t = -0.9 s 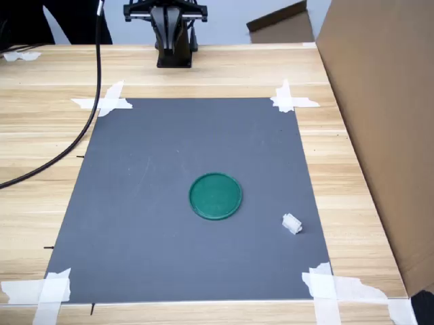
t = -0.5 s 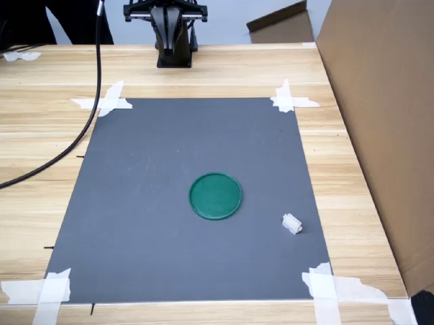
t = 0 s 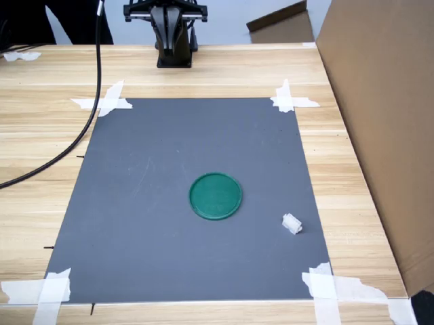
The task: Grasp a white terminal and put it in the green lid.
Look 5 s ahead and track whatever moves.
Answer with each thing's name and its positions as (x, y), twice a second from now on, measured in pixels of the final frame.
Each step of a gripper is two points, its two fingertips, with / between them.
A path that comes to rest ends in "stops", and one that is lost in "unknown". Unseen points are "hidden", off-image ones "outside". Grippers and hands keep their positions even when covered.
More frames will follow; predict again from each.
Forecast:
white terminal: (292, 223) (292, 223) (292, 223) (292, 223) (292, 223) (292, 223) (292, 223) (292, 223) (292, 223) (292, 224) (296, 214)
black gripper: (167, 54)/(172, 54) outside (174, 30)/(180, 29) (182, 6)/(189, 4) (186, 52)/(207, 42) (211, 102)/(237, 85) (261, 165)/(283, 143) (278, 207)/(298, 184) (289, 225)/(309, 204) (289, 230)/(304, 215) (291, 220)/(301, 208)

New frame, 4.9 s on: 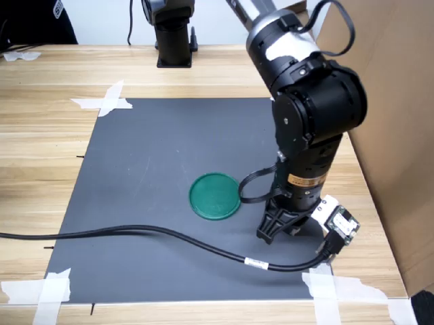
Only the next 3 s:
white terminal: (292, 225) (313, 166) (238, 148) (212, 181) (211, 185) stops
black gripper: (287, 232)/(297, 221) (306, 173)/(319, 159) (233, 153)/(243, 142) (207, 185)/(218, 177) (201, 190)/(222, 176) (196, 131)/(215, 122) outside

